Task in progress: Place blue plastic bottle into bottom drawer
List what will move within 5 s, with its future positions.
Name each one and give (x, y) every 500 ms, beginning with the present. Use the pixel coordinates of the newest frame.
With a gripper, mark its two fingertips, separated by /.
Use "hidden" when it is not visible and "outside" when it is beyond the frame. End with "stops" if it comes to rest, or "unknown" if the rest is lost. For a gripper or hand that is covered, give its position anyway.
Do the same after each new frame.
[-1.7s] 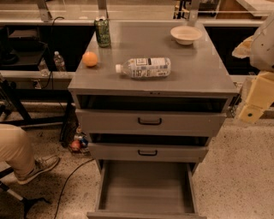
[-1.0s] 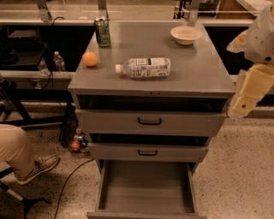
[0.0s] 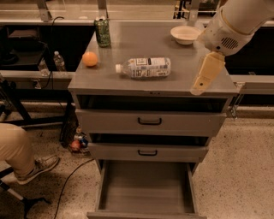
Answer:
clear plastic bottle with blue label: (145, 68) (145, 68) (145, 68) (145, 68) (145, 68) (145, 68) (145, 67) (148, 67) (156, 69) (162, 73) (165, 80)
robot gripper with yellow fingers: (195, 92)/(197, 39) (183, 86)/(185, 37) (171, 81)/(172, 36) (159, 78)/(160, 37) (151, 78)/(152, 42) (145, 76)/(146, 50) (143, 74)/(144, 56) (147, 73)/(148, 56) (155, 75)/(155, 58) (160, 79)/(161, 62) (164, 86)/(163, 68)

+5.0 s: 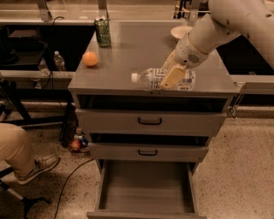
clear plastic bottle with blue label: (165, 80) (166, 95) (167, 113) (168, 124) (168, 137) (165, 151) (160, 165) (159, 165) (155, 168) (153, 171) (153, 174)
robot gripper with yellow fingers: (164, 86)/(163, 68) (165, 102)/(164, 84) (166, 119)/(165, 102) (166, 130)/(166, 113) (165, 143)/(166, 127) (163, 157)/(164, 141) (158, 169)/(159, 155) (156, 170)/(158, 155) (152, 172)/(154, 158) (151, 175)/(152, 160) (150, 178)/(152, 164)

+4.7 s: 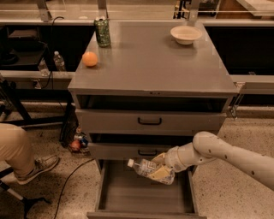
clear plastic bottle with blue label: (152, 172) (153, 175) (153, 179) (152, 183) (152, 185) (151, 186) (148, 189) (146, 191) (144, 193) (142, 195) (142, 194)
robot gripper with yellow fingers: (150, 176)/(152, 161) (150, 179)/(152, 165) (150, 183)/(153, 170) (149, 186)/(153, 174) (148, 188)/(152, 177) (147, 189)/(152, 178) (143, 192)/(149, 182) (141, 194)/(147, 184) (139, 196)/(146, 187) (137, 197)/(144, 189) (137, 197)/(144, 189)

